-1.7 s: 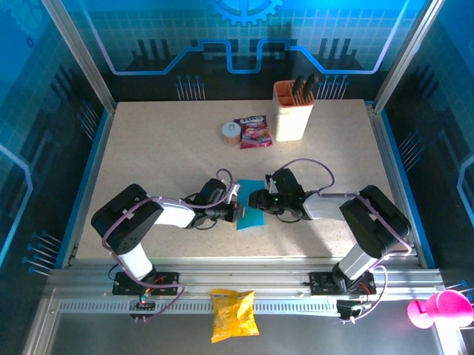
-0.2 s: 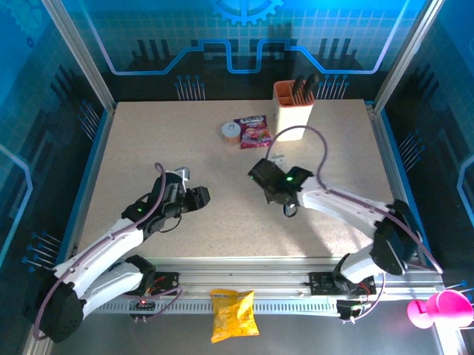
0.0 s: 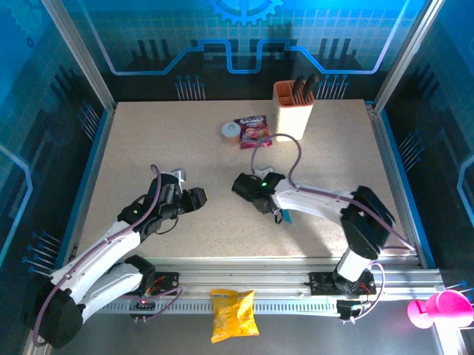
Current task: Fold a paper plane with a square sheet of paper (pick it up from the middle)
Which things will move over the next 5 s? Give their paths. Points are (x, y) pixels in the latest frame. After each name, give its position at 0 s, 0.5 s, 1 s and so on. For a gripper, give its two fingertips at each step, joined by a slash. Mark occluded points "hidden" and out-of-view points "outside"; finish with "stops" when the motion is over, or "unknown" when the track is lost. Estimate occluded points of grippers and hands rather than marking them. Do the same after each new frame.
blue sheet of paper: (276, 203) (263, 209) (255, 214) (255, 214) (255, 214) (255, 214) (252, 208) stops
robot's left gripper: (193, 197)/(204, 194) (187, 197)/(198, 193) (187, 194)/(197, 188) (199, 191)/(218, 186) (201, 186)/(223, 181) (203, 194)/(226, 192) (200, 192)/(223, 189) (209, 193)/(231, 191) (217, 189)/(240, 187) (219, 191)/(241, 189) (221, 195)/(243, 192)
robot's right gripper: (280, 196)/(280, 196) (256, 213)/(257, 213) (235, 208)/(248, 206) (250, 198)/(260, 200) (256, 205)/(258, 206) (252, 209)/(252, 209) (250, 202)/(250, 202) (248, 197)/(248, 197) (256, 203)/(256, 203) (260, 204)/(260, 204) (262, 205)/(262, 205)

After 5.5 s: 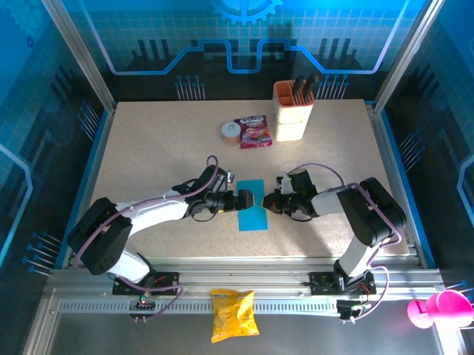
robot's left gripper: (229, 205)/(251, 202) (229, 206)/(250, 203) (230, 205)/(251, 201) (230, 207)/(251, 204) (232, 209)/(253, 206) (232, 209)/(254, 205) (237, 205)/(258, 201) (233, 203)/(255, 199) (232, 205)/(254, 201) (233, 205)/(255, 201) (238, 201)/(260, 198)

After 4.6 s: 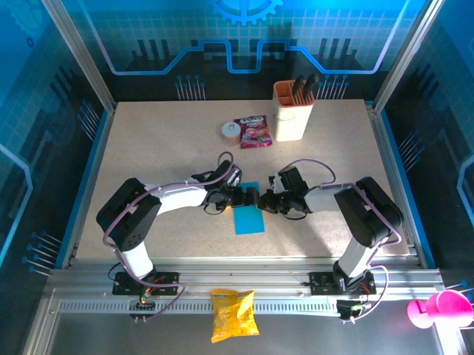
robot's left gripper: (233, 205)/(255, 201) (239, 201)/(260, 197) (239, 200)/(258, 197) (238, 192)/(255, 188) (237, 198)/(248, 195) (239, 197)/(242, 197) (239, 197)/(240, 197) (239, 200)/(239, 200) stops
robot's right gripper: (258, 207)/(258, 207) (258, 207)/(258, 207) (258, 207)/(258, 207) (258, 207)/(258, 207) (258, 207)/(258, 207) (258, 207)/(258, 207) (258, 206)/(258, 207) (250, 202)/(255, 202) (237, 231)/(250, 223) (232, 238)/(246, 227) (235, 236)/(245, 228)

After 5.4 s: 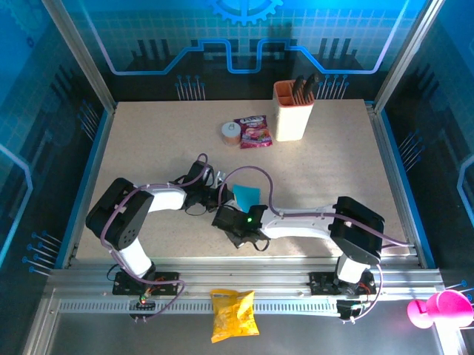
robot's left gripper: (235, 202)/(236, 202) (230, 200)/(237, 197) (239, 184)/(243, 182) (248, 192)/(249, 191) (245, 196)/(246, 196) stops
robot's right gripper: (241, 230)/(241, 229) (242, 228)/(242, 227) (241, 233)/(241, 233) (242, 233)/(242, 233) (244, 228)/(244, 228) (249, 220)/(249, 220) (252, 216)/(252, 215) stops

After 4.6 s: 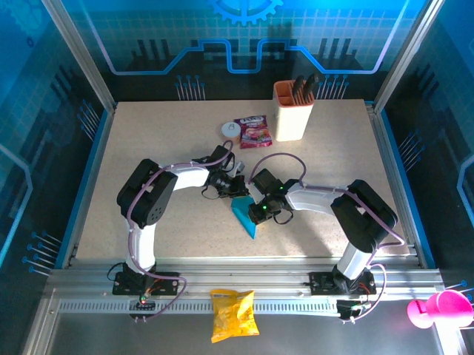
robot's left gripper: (246, 195)/(246, 195) (246, 194)/(246, 194) (237, 191)/(237, 191) (238, 205)/(239, 205) (237, 209)/(237, 209) stops
robot's right gripper: (253, 218)/(253, 218) (253, 218)/(253, 217) (251, 216)/(251, 216) (249, 215)/(249, 215) (248, 215)/(248, 215) (248, 215)/(248, 215) (248, 214)/(248, 214) (247, 216)/(249, 215) (238, 231)/(238, 231) (242, 227)/(242, 227) (241, 227)/(241, 227)

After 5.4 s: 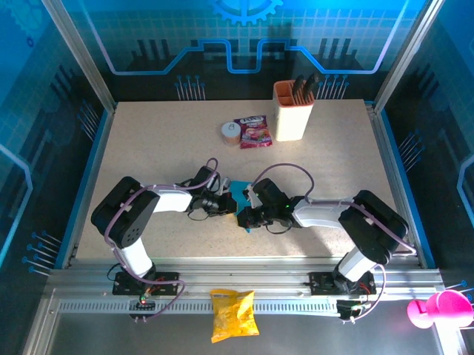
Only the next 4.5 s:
robot's left gripper: (237, 210)/(237, 210) (237, 210)/(237, 210) (236, 209)/(236, 209) (244, 208)/(244, 207) (242, 214)/(243, 214) (238, 208)/(238, 208) (231, 201)/(231, 201) (221, 195)/(221, 195) (241, 206)/(241, 206) (242, 207)/(242, 207)

